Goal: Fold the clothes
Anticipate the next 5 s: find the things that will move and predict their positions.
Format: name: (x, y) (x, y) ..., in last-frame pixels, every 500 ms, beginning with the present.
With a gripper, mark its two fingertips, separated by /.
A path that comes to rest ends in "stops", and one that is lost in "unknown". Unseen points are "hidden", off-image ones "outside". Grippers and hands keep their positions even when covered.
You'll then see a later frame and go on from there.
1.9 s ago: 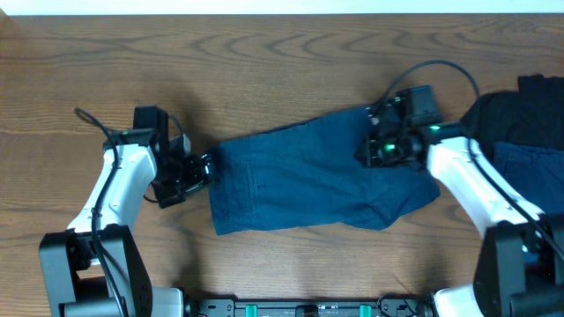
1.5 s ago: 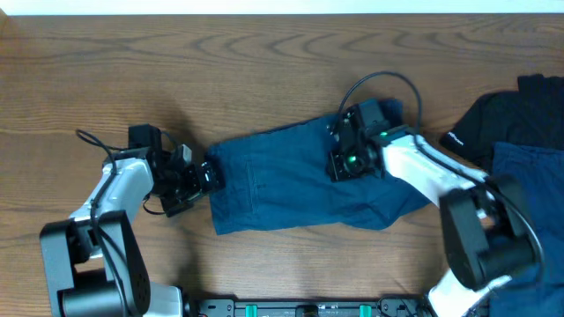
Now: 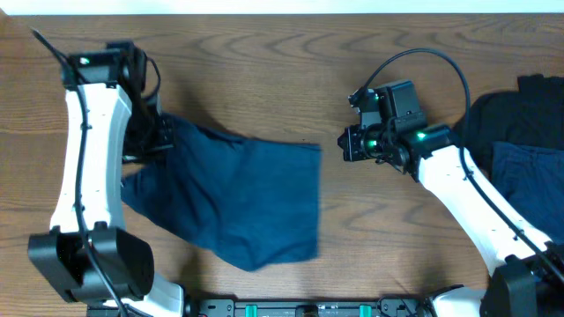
dark blue shorts: (231, 192) (247, 178) (263, 181) (265, 182) (269, 174) (271, 169) (269, 168) (270, 168) (271, 167) (271, 167) (290, 164)
robot's left gripper: (160, 162)/(161, 162) (196, 141)/(197, 141) (221, 151)/(222, 151) (214, 158)/(215, 158) (237, 130)/(238, 130) (281, 144)/(283, 144) (267, 155)/(288, 156) (250, 137)/(278, 137) (242, 151)/(269, 153) (232, 173)/(255, 173) (231, 178)/(254, 178)
robot's right gripper: (339, 141)/(339, 141) (342, 148)/(342, 148) (338, 158)/(338, 158) (328, 167)/(328, 167) (325, 168)/(325, 168) (324, 168)/(324, 168) (325, 168)/(325, 168) (325, 168)/(325, 168) (329, 150)/(345, 149) (308, 158)/(321, 156) (345, 145)/(351, 145)

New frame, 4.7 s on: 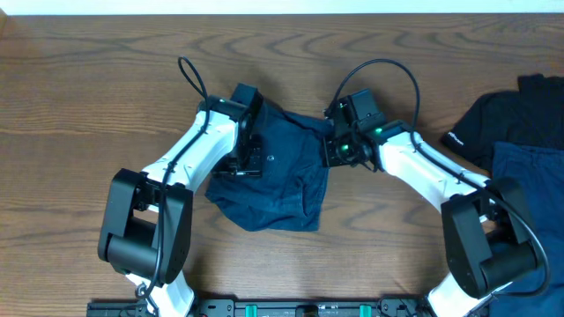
dark blue shorts: (271, 167) (297, 163) (301, 164) (320, 169) (324, 170) (328, 169) (333, 167) (334, 166) (342, 172) (348, 175) (346, 176)
robot's left gripper: (230, 177)/(253, 176) (231, 178)/(254, 178) (231, 176)/(255, 176) (232, 176)/(256, 176) (251, 166)/(273, 166) (273, 146)/(294, 148) (280, 169)/(295, 170) (277, 130)/(300, 134) (292, 127)/(302, 129) (281, 133)/(295, 135) (308, 141)/(321, 145)
robot's right gripper: (323, 153)/(323, 153) (333, 154)/(345, 155) (330, 189)/(330, 189) (364, 192)/(372, 193) (377, 127)/(388, 129) (362, 133)/(362, 133) (381, 136)/(385, 137) (369, 172)/(383, 175) (388, 207)/(388, 207) (396, 205)/(396, 205) (380, 170)/(398, 173)

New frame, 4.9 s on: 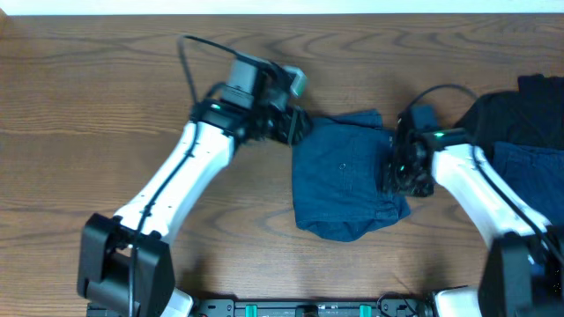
robot's left gripper: (299, 122)/(313, 127) (305, 194)/(313, 196) (281, 233)/(290, 235) (294, 166)/(303, 169) (308, 159)/(315, 161) (273, 159)/(279, 159) (302, 163)/(308, 164) (312, 215)/(313, 216) (307, 233)/(310, 233) (304, 192)/(305, 192) (317, 240)/(317, 240)
robot's right gripper: (378, 186)/(399, 189) (376, 137)/(376, 137) (364, 150)/(364, 150) (376, 164)/(380, 165) (382, 196)/(382, 196) (392, 211)/(392, 211) (378, 143)/(379, 143) (325, 146)/(325, 146) (341, 106)/(341, 106) (360, 134)/(360, 134) (361, 129)/(361, 129)

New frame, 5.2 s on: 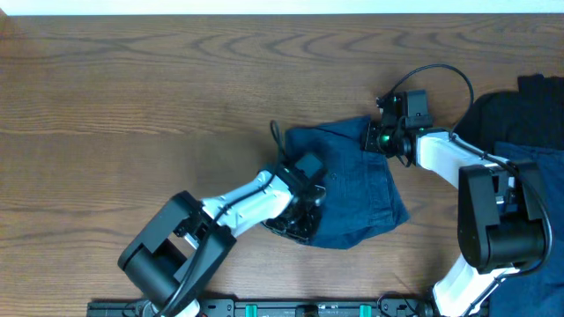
dark blue shorts: (342, 183) (326, 175) (325, 175) (327, 175) (330, 175) (327, 176) (327, 176) (330, 176) (333, 177) (303, 150) (185, 92)
robot's left gripper: (304, 239)/(305, 239) (259, 153)/(262, 152) (237, 165)/(259, 160) (257, 208)/(280, 197) (282, 202)/(304, 185) (268, 229)/(290, 213) (254, 205)/(284, 189) (284, 197)/(309, 179) (296, 198)/(305, 192) (281, 158)/(282, 158) (165, 82)/(166, 82)
robot's right gripper: (364, 141)/(364, 141) (373, 174)/(373, 174) (364, 152)/(364, 152) (355, 171)/(355, 171) (355, 171)/(355, 171) (355, 171)/(355, 171) (355, 171)/(355, 171) (355, 172)/(355, 172) (355, 172)/(355, 172) (370, 148)/(370, 148) (379, 130)/(379, 130)

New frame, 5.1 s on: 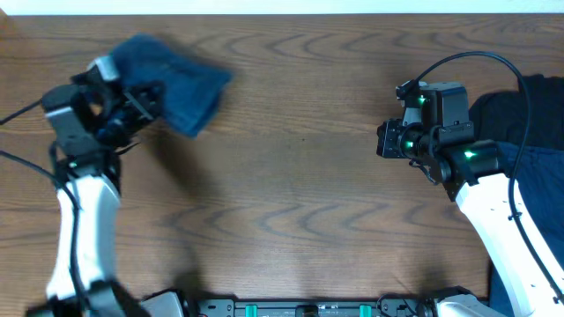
dark blue shorts: (167, 84) (157, 117) (154, 119) (151, 118) (147, 116) (142, 113) stops
robot's left gripper: (154, 91)/(156, 90) (143, 142)/(145, 139) (141, 168)/(156, 137) (136, 172)/(164, 148) (160, 137)/(161, 137) (167, 125)/(168, 125) (161, 142)/(171, 141) (109, 162)/(153, 159) (110, 217)/(170, 212) (110, 218)/(171, 214) (112, 168)/(178, 177)
robot's right gripper: (379, 130)/(379, 130) (379, 131)/(379, 131) (379, 132)/(379, 132) (379, 132)/(379, 132) (378, 130)/(379, 130) (380, 127)/(382, 128) (380, 127)/(382, 127) (401, 105)/(414, 101) (407, 175)/(459, 157) (403, 196)/(454, 182) (402, 212)/(452, 200)

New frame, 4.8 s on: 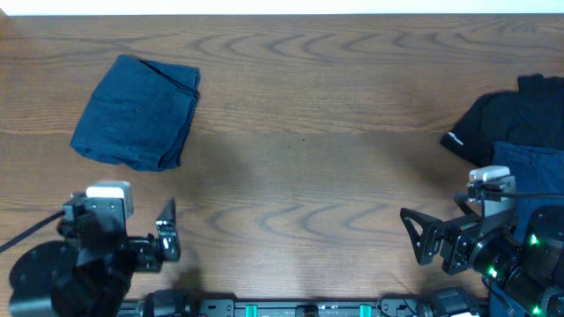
robot's left gripper: (109, 190)/(173, 194) (135, 175)/(193, 184) (157, 180)/(208, 188) (168, 180)/(214, 188) stops
robot's right gripper: (402, 210)/(452, 197) (402, 213)/(452, 200) (402, 213)/(452, 200) (402, 213)/(452, 200) (402, 213)/(452, 200) (402, 213)/(452, 201) (410, 137)/(465, 129) (420, 168)/(471, 166) (416, 171)/(464, 170) (407, 176)/(453, 175) (407, 177)/(452, 175)

